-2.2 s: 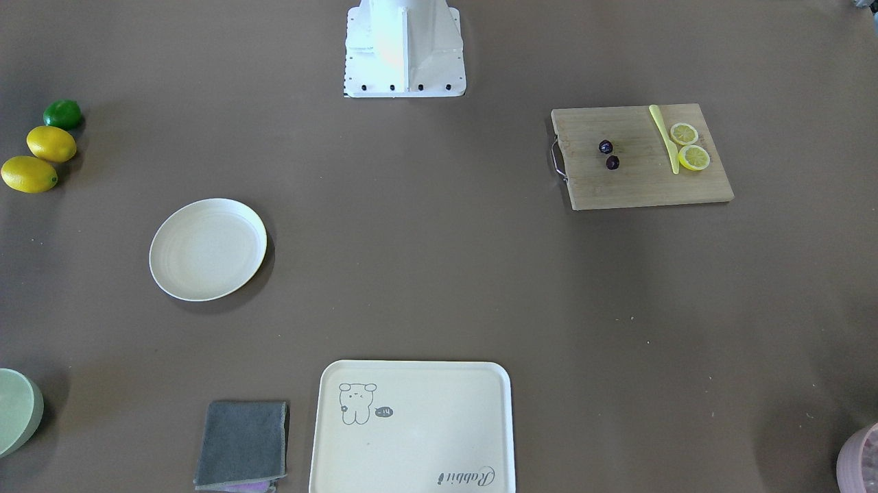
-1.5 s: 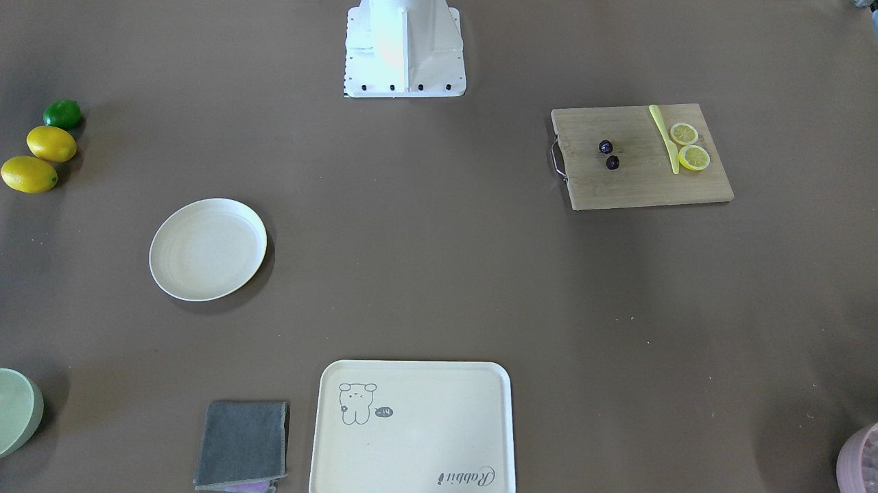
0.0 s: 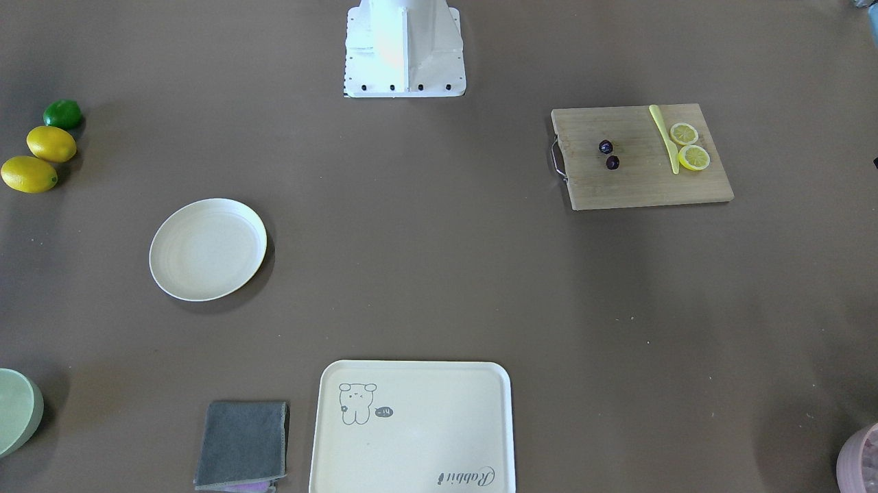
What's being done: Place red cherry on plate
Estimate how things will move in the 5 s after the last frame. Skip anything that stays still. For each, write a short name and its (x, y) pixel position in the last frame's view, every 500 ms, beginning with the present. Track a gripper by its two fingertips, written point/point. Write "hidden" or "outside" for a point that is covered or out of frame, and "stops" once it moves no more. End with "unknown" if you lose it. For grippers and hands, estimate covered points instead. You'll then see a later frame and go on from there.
robot's left gripper: outside outside/(877, 165) outside/(874, 166) outside/(867, 168) outside/(865, 168) outside/(863, 168) outside/(853, 170) outside/(840, 173) outside/(831, 175) (870, 187)/(819, 177) (869, 187)/(818, 178)
robot's right gripper: outside outside outside outside outside outside outside (70, 189)/(20, 209) (141, 203)/(93, 221) (176, 230)/(131, 245) (192, 242)/(151, 255)

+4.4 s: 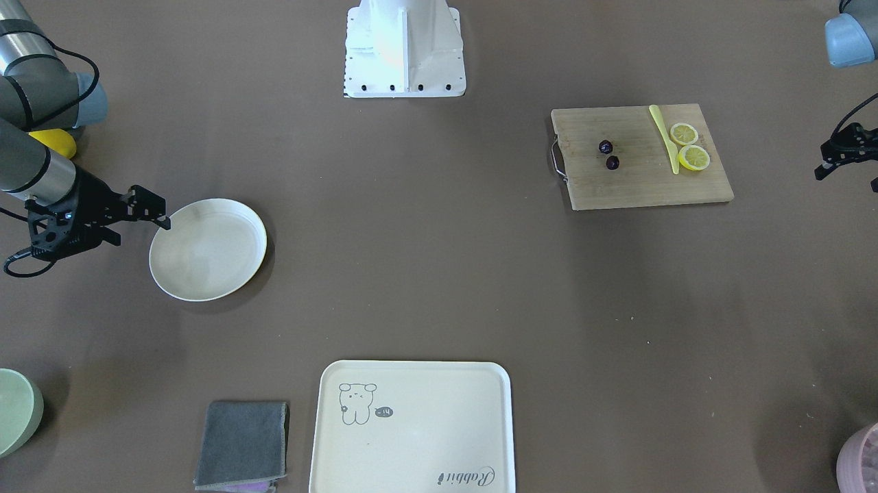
round cream plate: (209, 249) (214, 249) (224, 247) (296, 231) (367, 216) (400, 209) (412, 205) stops
robot's left gripper: (871, 187)/(820, 176) (869, 187)/(818, 178) (870, 187)/(819, 181) (860, 185)/(812, 180) (771, 169)/(732, 169) (681, 156)/(644, 158) (637, 156)/(605, 156) (622, 159)/(595, 159) (614, 166)/(595, 166) (604, 165)/(598, 165) (568, 164)/(562, 163)
robot's right gripper: (169, 223)/(122, 239) (191, 238)/(148, 252) (185, 251)/(168, 255) (199, 245)/(197, 246) (308, 219)/(306, 220) (364, 200)/(362, 200) (369, 197)/(367, 197) (372, 206)/(353, 207) (360, 218)/(317, 219) (349, 223)/(306, 223) (308, 223)/(265, 223)

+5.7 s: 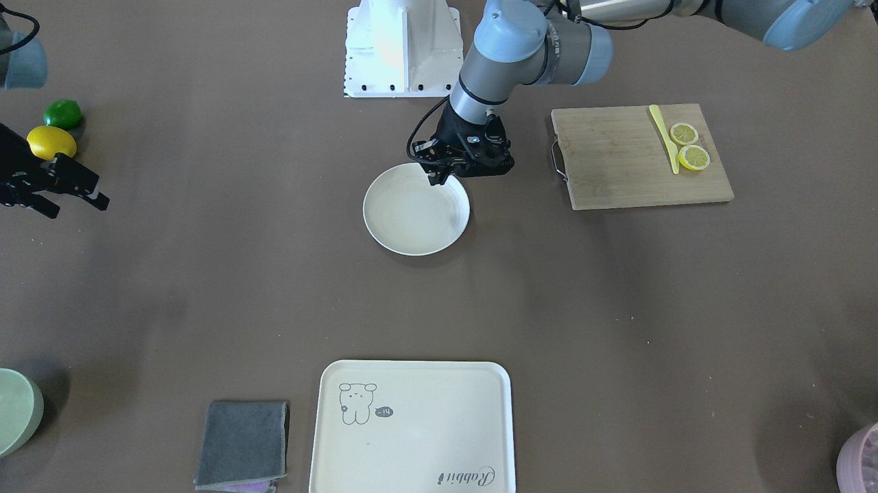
robot's left gripper: (440, 184)/(433, 185) (425, 203)/(418, 203) (435, 201)/(408, 204) (529, 205)/(482, 207) (734, 229)/(678, 219) outside/(835, 206) outside outside outside outside outside
robot's right gripper: (115, 208)/(68, 216) (84, 199)/(36, 209) (83, 198)/(35, 208) (82, 198)/(34, 208) (44, 205)/outside outside outside outside stops

